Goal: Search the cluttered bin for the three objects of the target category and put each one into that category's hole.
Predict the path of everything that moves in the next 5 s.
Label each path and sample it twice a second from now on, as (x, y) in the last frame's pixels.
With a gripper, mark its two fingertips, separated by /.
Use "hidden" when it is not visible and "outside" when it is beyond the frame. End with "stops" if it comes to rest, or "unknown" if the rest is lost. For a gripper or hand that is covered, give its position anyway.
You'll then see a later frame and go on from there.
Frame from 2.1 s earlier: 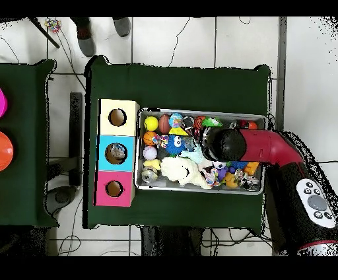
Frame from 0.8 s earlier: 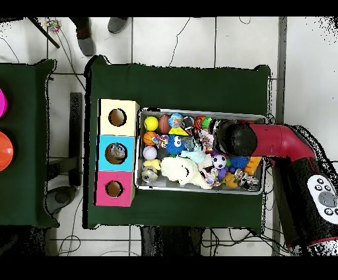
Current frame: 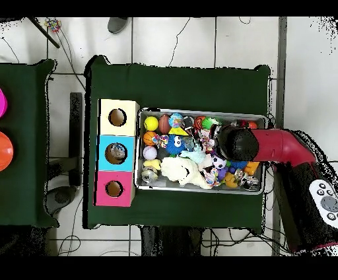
purple spiky toy: hidden (223, 144) (223, 144) (223, 144) (222, 144) (223, 143) (224, 142) (222, 142) (212, 144) (194, 149) (176, 152)
multicoloured rope toy: (209, 140) (210, 140) (210, 140) (210, 140) (210, 140) (211, 139) (211, 139) (206, 137) (192, 133) (186, 134) (179, 133)
light blue cloth toy: (193, 154) (193, 154) (193, 154) (193, 154) (193, 154) (193, 154) (193, 154) (193, 154) (194, 154) (202, 150) (205, 146)
robot gripper: (217, 134)/(217, 147) (218, 142)/(218, 155) (223, 152)/(223, 166) (227, 156)/(227, 170) (222, 153)/(222, 166) (219, 150)/(220, 161) (220, 149)/(221, 157) (218, 149)/(219, 155) (210, 150)/(211, 157) (193, 155)/(194, 162) (176, 160)/(177, 166)

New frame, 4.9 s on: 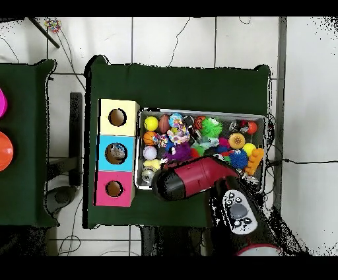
purple spiky toy: (178, 152) (167, 154) (161, 155) (163, 155) stops
multicoloured rope toy: (180, 133) (175, 134) (172, 136) (173, 135) (173, 134) (173, 134) (173, 134) (173, 134) (176, 132) (179, 128) (181, 125)
green, red, blue and pink caterpillar toy: (194, 156) (182, 154) (177, 155) (179, 155) stops
robot gripper: (177, 160)/(178, 166) (169, 160)/(170, 166) (163, 162)/(164, 168) (165, 162)/(166, 169) (168, 161)/(169, 171) (171, 159)/(172, 171) (172, 155)/(173, 167) (172, 149)/(175, 162) (178, 145)/(180, 157) (186, 138)/(188, 151) (189, 135)/(191, 147)

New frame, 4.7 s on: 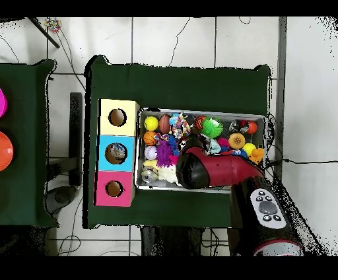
multicoloured rope toy: (181, 126) (181, 125) (184, 130) (188, 138) (194, 139) stops
green, red, blue and pink caterpillar toy: (181, 154) (181, 154) (181, 155) (183, 157) (184, 157) (184, 157) (184, 157) (184, 156) (183, 157) (176, 158) (170, 156)
robot gripper: (189, 136)/(191, 148) (190, 134)/(192, 146) (191, 137)/(193, 150) (193, 144)/(195, 156) (197, 146)/(200, 159) (199, 147)/(201, 158) (199, 148)/(201, 156) (199, 147)/(200, 154) (198, 148)/(199, 155) (190, 149)/(191, 155) (181, 147)/(182, 153)

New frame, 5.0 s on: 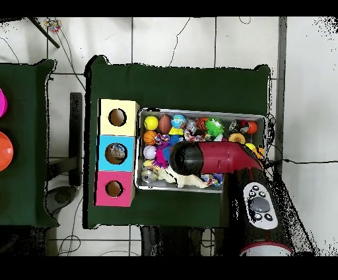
green, red, blue and pink caterpillar toy: (170, 156) (168, 153) (194, 145) (203, 140) (200, 136) (190, 139) (199, 135) (195, 135) (183, 140) (173, 143) (175, 143)
robot gripper: (181, 147)/(182, 153) (176, 146)/(177, 153) (192, 148)/(193, 154) (197, 146)/(198, 153) (189, 143)/(190, 150) (183, 143)/(184, 150) (192, 141)/(193, 147) (192, 139)/(193, 145) (180, 145)/(181, 151) (170, 148)/(171, 154) (172, 148)/(173, 155)

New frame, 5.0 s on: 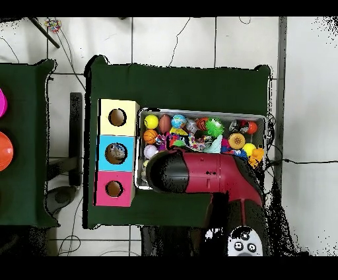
green, red, blue and pink caterpillar toy: (175, 143) (175, 143) (175, 143) (176, 143) (186, 144) (194, 146) (194, 147) (190, 150) (186, 153) stops
robot gripper: (172, 148)/(173, 155) (171, 149)/(172, 155) (172, 149)/(173, 155) (174, 150)/(175, 156) (185, 150)/(186, 156) (193, 151)/(194, 157) (193, 152)/(194, 158) (191, 152)/(193, 159) (192, 150)/(195, 160) (200, 147)/(204, 160) (215, 146)/(216, 159)

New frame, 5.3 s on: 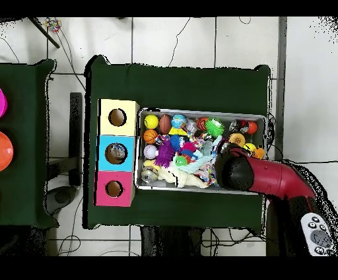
robot gripper: (222, 144)/(222, 157) (218, 137)/(216, 151) (209, 138)/(206, 151) (205, 142)/(202, 155) (208, 146)/(204, 158) (211, 147)/(207, 159) (212, 147)/(209, 157) (212, 147)/(210, 154) (207, 147)/(204, 154) (198, 146)/(195, 153) (183, 147)/(181, 154)

